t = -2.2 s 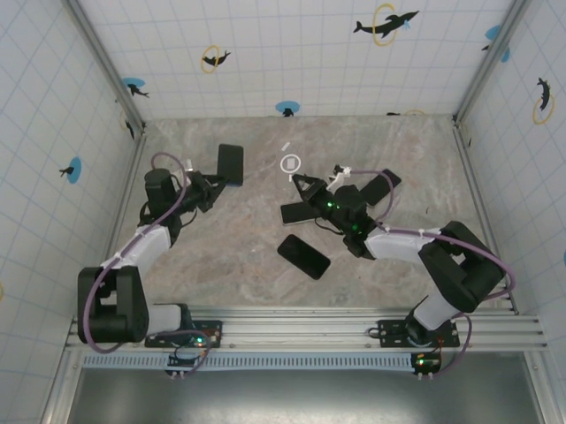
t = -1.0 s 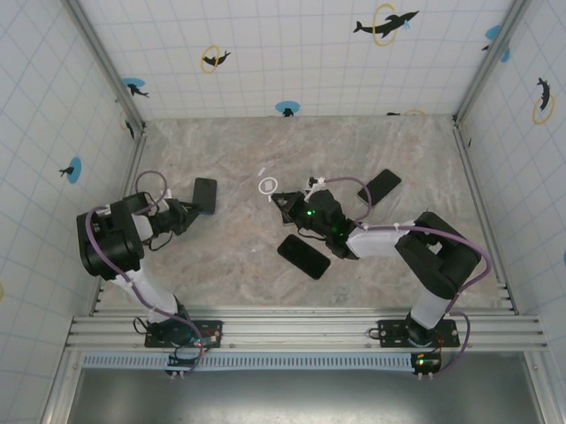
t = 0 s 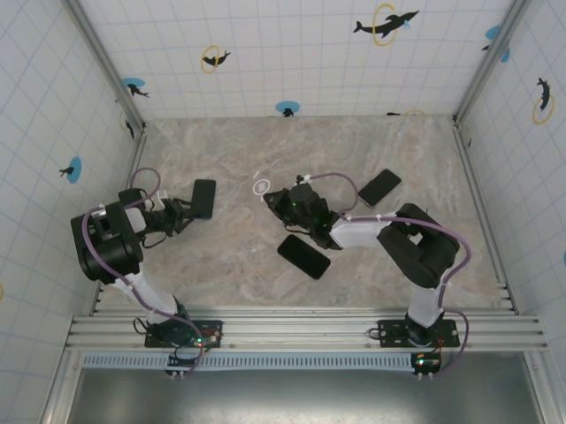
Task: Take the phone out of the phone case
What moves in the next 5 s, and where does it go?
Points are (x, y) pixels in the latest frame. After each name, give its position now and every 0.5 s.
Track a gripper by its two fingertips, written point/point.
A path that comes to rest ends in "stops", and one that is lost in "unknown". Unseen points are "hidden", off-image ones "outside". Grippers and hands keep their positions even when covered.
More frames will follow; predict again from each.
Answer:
clear case with white ring: (261, 186) (238, 192) (229, 193) stops
robot's left gripper: (193, 218)/(198, 207) (188, 220)/(194, 207) (179, 217)/(187, 204) (187, 214)/(196, 200) (201, 210)/(213, 195) (213, 211)/(230, 194) (218, 209)/(235, 192) (220, 209)/(236, 192) (223, 208)/(239, 191) stops
robot's right gripper: (265, 196)/(267, 197) (241, 199)/(243, 201) (231, 202)/(234, 203) (228, 206)/(237, 209) (241, 196)/(260, 198) (288, 213)/(311, 200) (311, 232)/(322, 206) (305, 222)/(310, 197) (301, 223)/(304, 199) stops

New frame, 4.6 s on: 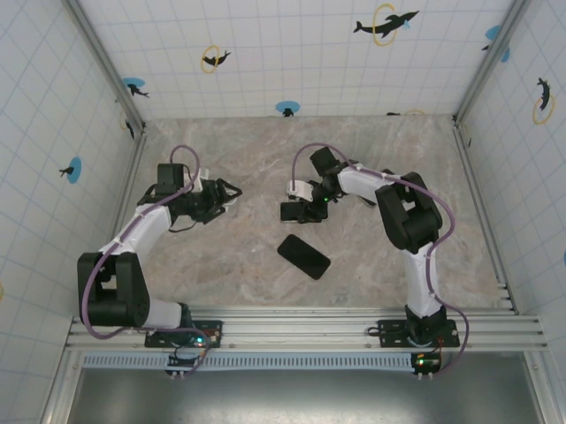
black phone with silver edges: (303, 211) (304, 211) (298, 203) (290, 197) (286, 192) (284, 183) (282, 173) (286, 160) (289, 158) (290, 157) (289, 163)
clear case with white ring: (303, 212) (304, 212) (298, 203) (290, 197) (286, 192) (284, 183) (282, 173) (286, 160) (289, 158) (290, 157) (289, 163)
robot's left gripper: (225, 209)/(240, 192) (227, 210)/(242, 194) (243, 209)/(257, 196) (263, 196)/(272, 187) (273, 193)/(276, 189) (275, 187)/(276, 186) (269, 170)/(270, 169) (272, 162)/(272, 161) (277, 163)/(278, 161) (271, 170)/(273, 158) (274, 154)/(281, 145)
robot's right gripper: (300, 221)/(301, 202) (299, 221)/(302, 202) (294, 215)/(297, 193) (284, 208)/(288, 186) (281, 207)/(285, 185) (281, 204)/(285, 181) (287, 188)/(305, 167) (296, 173)/(306, 183) (288, 163)/(289, 168) (285, 163)/(286, 165) (289, 168)/(290, 169)

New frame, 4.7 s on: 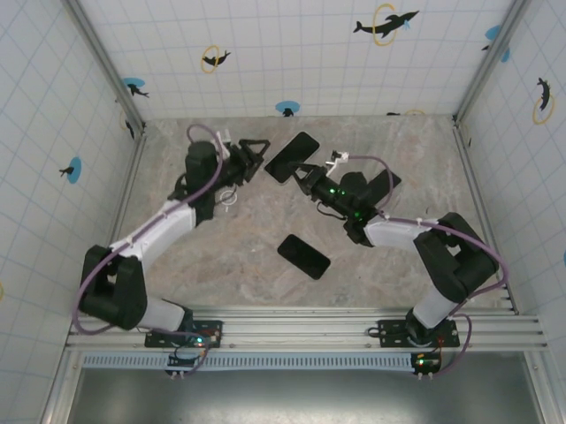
black phone with silver edges: (292, 157) (287, 166) (282, 176) (281, 173) (286, 162) (290, 156) (290, 155) (286, 149) (285, 144) (285, 147) (284, 161)
clear case with white ring: (292, 157) (287, 166) (282, 176) (281, 173) (286, 162) (290, 156) (290, 155) (286, 149) (285, 144) (285, 147) (284, 161)
robot's left gripper: (264, 158)/(269, 144) (279, 156)/(285, 149) (283, 159)/(285, 157) (282, 163)/(283, 162) (278, 145)/(278, 143) (277, 140)/(277, 138) (279, 141)/(279, 139) (276, 136)/(276, 134) (274, 130)/(273, 128) (276, 135)/(276, 132) (276, 140)/(276, 140)
robot's right gripper: (290, 164)/(290, 165) (285, 172)/(285, 173) (283, 183)/(283, 184) (285, 184)/(286, 189) (285, 193)/(288, 194) (289, 184)/(290, 184) (289, 183)/(289, 183) (285, 179)/(286, 178) (285, 175)/(286, 175) (286, 179)/(291, 176) (306, 197)/(312, 189)

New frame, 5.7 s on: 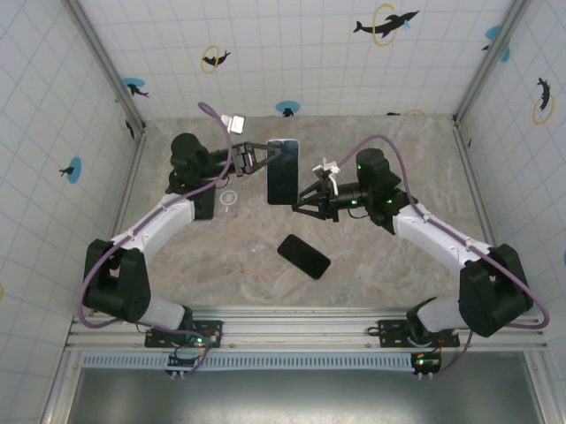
black phone with silver edges: (283, 172) (281, 171) (279, 169) (280, 169) (283, 169) (285, 165) (287, 161) (293, 156) (300, 151) (297, 155) (296, 155)
clear case with white ring: (283, 172) (281, 171) (279, 169) (280, 169) (283, 169) (285, 165) (287, 161) (293, 156) (300, 152) (297, 156) (296, 156)
robot's left gripper: (281, 151)/(281, 151) (281, 153)/(281, 153) (278, 147)/(277, 148) (279, 146)/(279, 146) (284, 150)/(284, 149) (280, 142)/(280, 140) (279, 141)/(279, 139) (273, 155)/(273, 140) (279, 181)/(278, 166) (289, 181)/(288, 166) (291, 170)/(290, 158)
robot's right gripper: (292, 208)/(293, 201) (291, 208)/(291, 206) (287, 202)/(287, 199) (288, 195)/(289, 192) (290, 186)/(293, 180) (289, 177)/(292, 175) (292, 172)/(292, 173) (298, 166)/(298, 166) (303, 164)/(303, 166) (300, 167)/(300, 168) (297, 169)/(297, 170)

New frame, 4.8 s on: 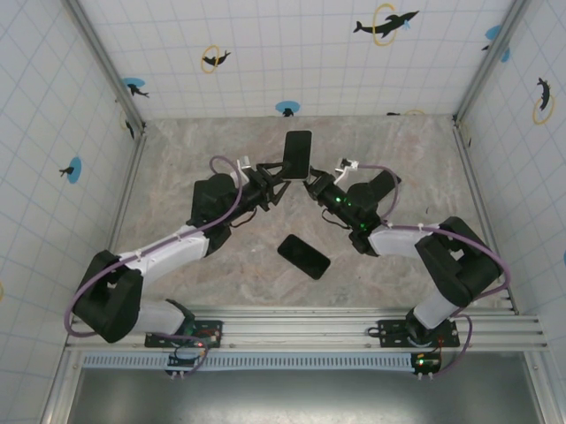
black phone with silver edges: (296, 155) (296, 153) (290, 152) (275, 164) (265, 185) (262, 191) (262, 190) (262, 192) (261, 196) stops
clear case with white ring: (296, 156) (296, 155) (301, 157) (308, 165) (309, 173) (306, 179) (304, 183) (303, 187) (299, 186) (294, 190) (288, 195)
robot's left gripper: (289, 178)/(289, 164) (292, 162)/(292, 159) (288, 164)/(288, 162) (268, 172)/(268, 171) (259, 194)/(259, 192) (259, 200)/(260, 199) (260, 198)/(260, 196) (259, 203)/(260, 200) (256, 216)/(258, 206) (255, 218)/(258, 205) (249, 219)/(253, 204)
robot's right gripper: (299, 168)/(299, 169) (298, 168)/(298, 169) (307, 167)/(307, 168) (310, 172)/(311, 173) (309, 182)/(310, 183) (308, 187)/(308, 188) (305, 191)/(306, 192) (304, 195)/(305, 196) (301, 193)/(302, 194) (294, 195)/(296, 196) (290, 202)/(292, 204)

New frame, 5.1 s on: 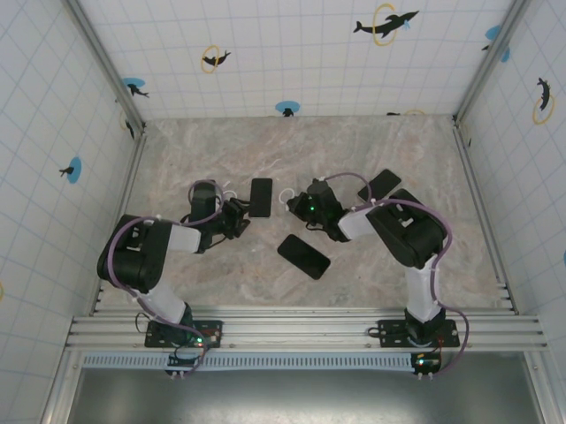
phone in black case: (304, 257) (304, 257) (304, 257) (304, 257) (304, 257) (304, 257) (304, 257) (311, 250) (304, 232) (300, 227) (298, 226)
robot's left gripper: (249, 220)/(253, 204) (246, 219)/(252, 203) (243, 213)/(252, 195) (252, 219)/(264, 200) (248, 226)/(263, 206) (245, 231)/(260, 212) (244, 232)/(260, 213) (246, 233)/(261, 215) (269, 226)/(282, 213) (284, 220)/(292, 213) (291, 215)/(293, 213)
robot's right gripper: (289, 202)/(290, 203) (284, 203)/(290, 207) (285, 200)/(300, 203) (296, 234)/(317, 219) (300, 264)/(317, 242) (300, 271)/(317, 249) (299, 265)/(312, 248) (301, 258)/(317, 245) (293, 232)/(310, 228) (292, 231)/(309, 228) (289, 228)/(306, 225)

